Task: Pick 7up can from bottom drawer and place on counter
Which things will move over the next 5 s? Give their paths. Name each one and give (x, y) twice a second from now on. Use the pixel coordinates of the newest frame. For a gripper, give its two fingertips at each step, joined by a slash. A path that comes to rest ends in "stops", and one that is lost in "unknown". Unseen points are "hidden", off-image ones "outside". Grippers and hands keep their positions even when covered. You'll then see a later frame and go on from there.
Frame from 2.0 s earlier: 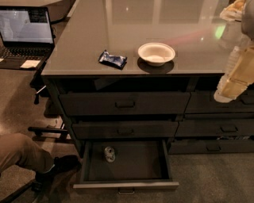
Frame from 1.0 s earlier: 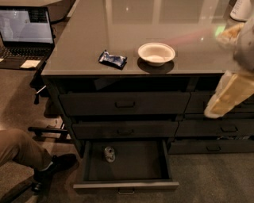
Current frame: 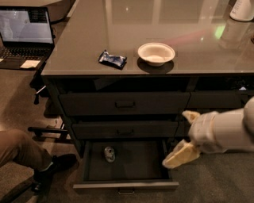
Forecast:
robot gripper: (165, 164)/(184, 113) (150, 182)/(174, 140) (143, 188)/(169, 149) (140, 188)/(166, 150) (137, 188)/(164, 151) (125, 184)/(150, 151) (114, 180)/(137, 151) (104, 179)/(127, 153) (103, 182)/(126, 157) (101, 178)/(123, 154) (99, 174)/(120, 150)

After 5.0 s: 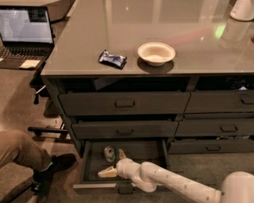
silver-green 7up can: (110, 154) (110, 154) (110, 154) (110, 154) (110, 154) (106, 153) (106, 153) (110, 154) (118, 155) (126, 156) (136, 149)
robot gripper: (99, 174)/(120, 150) (101, 168)/(121, 145) (102, 164)/(121, 142) (100, 163)/(117, 142) (98, 161)/(111, 143) (98, 156)/(106, 144) (98, 156)/(104, 146) (103, 157)/(107, 147) (111, 157)/(115, 147) (120, 160)/(122, 149) (130, 153)/(132, 141)

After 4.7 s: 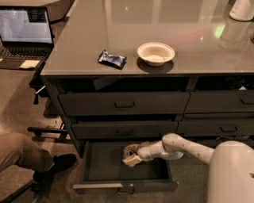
silver-green 7up can: (129, 157) (140, 145) (151, 134) (151, 130) (162, 123) (184, 103) (194, 79) (201, 56) (211, 46) (216, 45) (210, 50)
robot gripper: (123, 161)/(125, 149) (134, 150)/(135, 137) (145, 139)/(145, 124) (145, 136)/(145, 121) (156, 129)/(157, 113) (178, 110)/(178, 93) (189, 87)/(189, 67) (196, 62)/(196, 42) (206, 49)/(208, 31) (209, 44)/(214, 29) (203, 49)/(208, 35)

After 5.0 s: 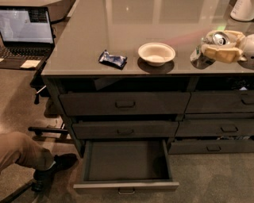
silver-green 7up can: (210, 50) (203, 47) (197, 44) (192, 38) (187, 25) (180, 17) (169, 18) (160, 19) (155, 16) (150, 12) (146, 8)
robot gripper: (203, 49)/(208, 35) (196, 45)/(203, 33) (189, 42)/(198, 30) (182, 35)/(194, 24) (178, 21)/(189, 11) (171, 12)/(182, 3) (161, 13)/(172, 5) (152, 13)/(163, 5) (147, 10)/(157, 4) (141, 6)/(151, 2) (136, 2)/(145, 0)

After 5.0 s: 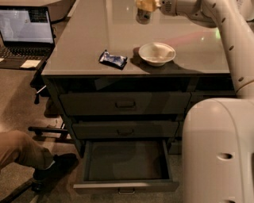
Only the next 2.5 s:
silver-green 7up can: (146, 8) (136, 19) (129, 29) (124, 36) (123, 38) (123, 41)
robot gripper: (136, 2)/(145, 0) (127, 15)/(135, 6) (119, 25)/(128, 14) (114, 32)/(124, 21) (113, 35)/(123, 24) (111, 38)/(121, 26)

